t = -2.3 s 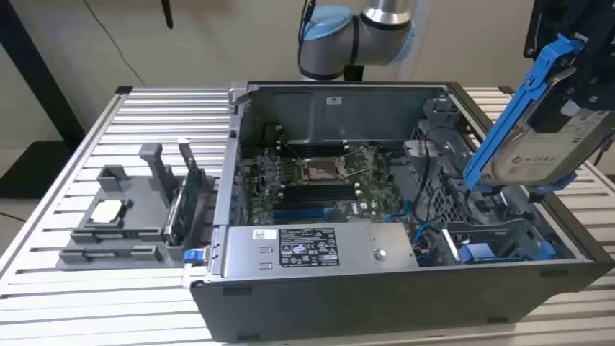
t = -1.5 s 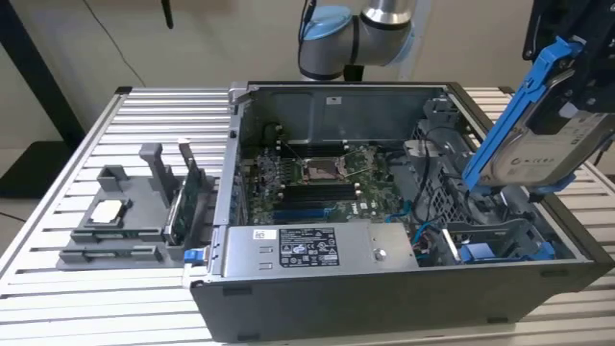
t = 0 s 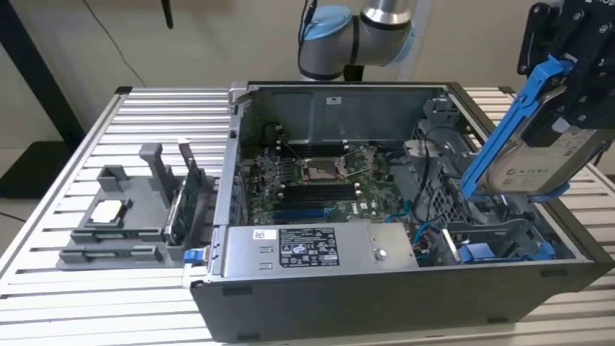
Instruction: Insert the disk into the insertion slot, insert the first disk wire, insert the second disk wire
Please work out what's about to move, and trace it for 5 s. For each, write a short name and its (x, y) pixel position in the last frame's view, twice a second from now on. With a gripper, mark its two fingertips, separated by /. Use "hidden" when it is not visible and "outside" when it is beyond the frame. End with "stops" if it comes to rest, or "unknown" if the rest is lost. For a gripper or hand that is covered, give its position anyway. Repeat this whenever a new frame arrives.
hard disk in blue caddy: (552, 138) (552, 139) (552, 139) (550, 142) (549, 144) (548, 147) (546, 150) (545, 153) (544, 157) (546, 161) (547, 164)
gripper: (522, 129)/(536, 144) (521, 131)/(535, 146) (521, 131)/(535, 146) (520, 133)/(534, 148) (519, 135)/(533, 150) (518, 138)/(532, 153) (516, 141)/(530, 156) (515, 144)/(528, 159) (515, 147)/(528, 163) (517, 152)/(530, 167) (518, 156)/(532, 171)

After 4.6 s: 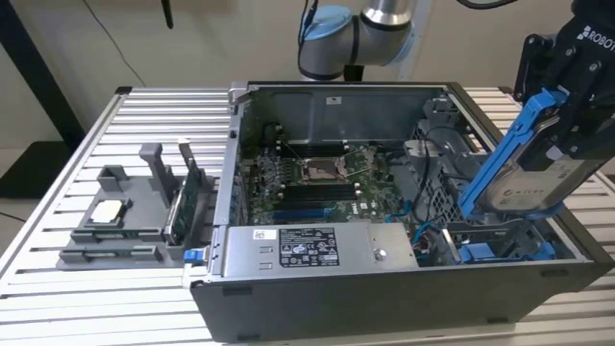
hard disk in blue caddy: (547, 161) (547, 165) (547, 168) (546, 169) (546, 171) (545, 172) (544, 173) (543, 175) (541, 176) stops
gripper: (517, 152)/(531, 168) (518, 156)/(532, 172) (518, 159)/(532, 174) (518, 159)/(531, 175) (518, 159)/(531, 175) (518, 159)/(531, 175) (515, 163)/(528, 179) (513, 166)/(526, 182) stops

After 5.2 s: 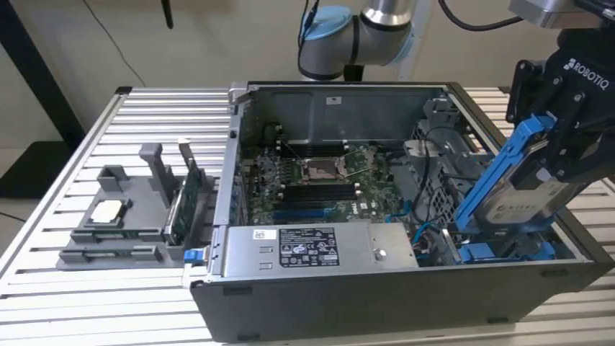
hard disk in blue caddy: (537, 181) (537, 181) (536, 183) (533, 186) (530, 190) (527, 194) (523, 197) (521, 201) (518, 203) (517, 205) (496, 235)
gripper: (510, 171)/(522, 187) (510, 171)/(522, 187) (509, 172)/(522, 188) (506, 176)/(519, 192) (503, 181)/(515, 197) (501, 185)/(512, 201) (497, 190)/(508, 206) (493, 195)/(503, 211) (490, 199)/(501, 215) stops

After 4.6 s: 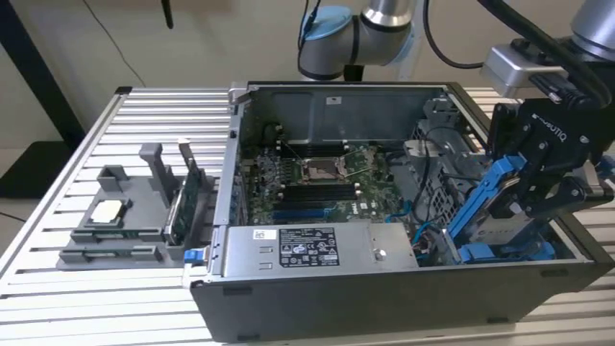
hard disk in blue caddy: (517, 205) (491, 242) (485, 251) stops
gripper: (489, 200)/(500, 216) (489, 195)/(503, 217) (492, 190)/(507, 211) (491, 187)/(505, 207) (489, 182)/(503, 203) (488, 177)/(501, 197) stops

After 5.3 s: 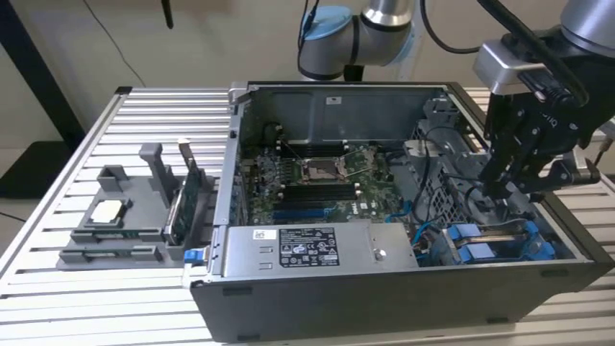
gripper: (487, 178)/(499, 197) (489, 183)/(495, 193) (489, 184)/(495, 194) (490, 186)/(494, 193) (490, 187)/(493, 193) (489, 188)/(493, 194) (489, 190)/(492, 196) (488, 192)/(492, 198) (490, 194)/(493, 200) (494, 195)/(498, 201) (499, 197)/(502, 203)

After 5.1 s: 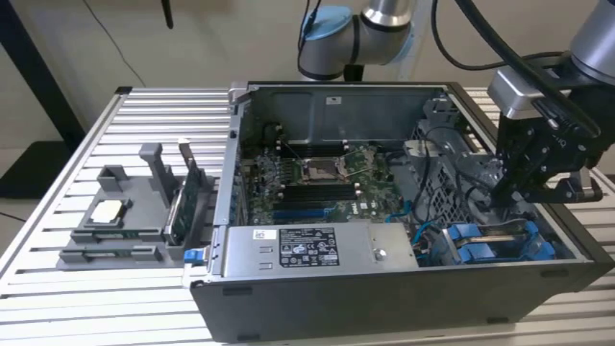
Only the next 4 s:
gripper: (499, 198)/(503, 203) (503, 199)/(507, 205) (507, 201)/(511, 207) (510, 202)/(514, 208) stops

